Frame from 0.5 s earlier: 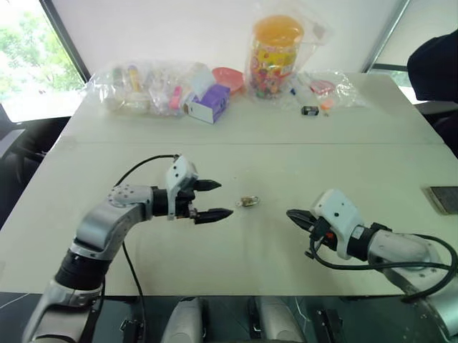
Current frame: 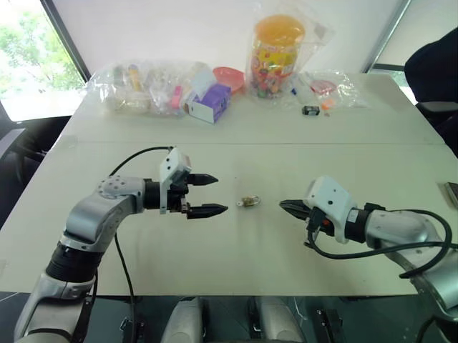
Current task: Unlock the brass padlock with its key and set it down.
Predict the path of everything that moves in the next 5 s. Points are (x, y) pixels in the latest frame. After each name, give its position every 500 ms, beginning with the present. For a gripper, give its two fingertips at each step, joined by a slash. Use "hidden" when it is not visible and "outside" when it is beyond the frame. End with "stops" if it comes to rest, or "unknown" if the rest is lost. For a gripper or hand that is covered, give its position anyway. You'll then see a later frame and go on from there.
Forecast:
brass padlock: (250, 202) (250, 202) (250, 202) (250, 202) (249, 199) (258, 174) (255, 181) (255, 186) (257, 192) stops
small silver key: (240, 204) (240, 204) (240, 204) (240, 204) (238, 199) (245, 174) (243, 182) (243, 187) (245, 193) stops
left gripper: (219, 180)/(228, 208) (219, 184)/(229, 213) (219, 189)/(229, 218) (219, 191)/(228, 220) (218, 187)/(228, 216) (230, 174)/(242, 194) (239, 183)/(243, 190) (243, 187)/(245, 190) (245, 191)/(246, 195) (247, 187)/(251, 194) (248, 186)/(254, 197)
right gripper: (281, 202)/(279, 205) (271, 196)/(269, 208) (262, 190)/(260, 211) (253, 189)/(251, 215) (245, 194)/(245, 205) (253, 166)/(253, 179) (250, 173)/(250, 186) (249, 178)/(250, 190) (250, 186)/(251, 198) (250, 185)/(251, 197) (249, 188)/(252, 201)

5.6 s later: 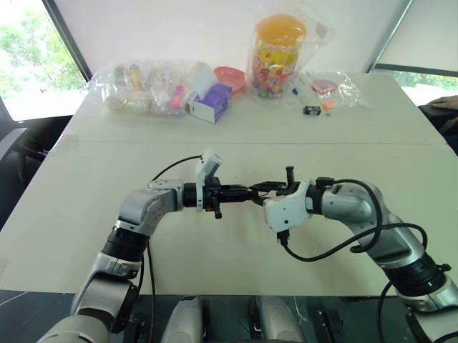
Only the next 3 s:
brass padlock: (258, 194) (256, 192) (255, 191) (255, 191) (261, 192) (272, 199) (271, 199)
left gripper: (253, 191)/(255, 194) (253, 191)/(255, 194) (251, 189)/(254, 193) (252, 188)/(255, 192) (257, 188)/(261, 191) (269, 195)/(274, 200) (252, 184)/(259, 203)
right gripper: (249, 187)/(252, 200) (252, 174)/(253, 212) (263, 174)/(261, 178) (262, 187)/(261, 190) (285, 206)/(283, 208) (288, 207)/(286, 209) (290, 208)/(289, 210)

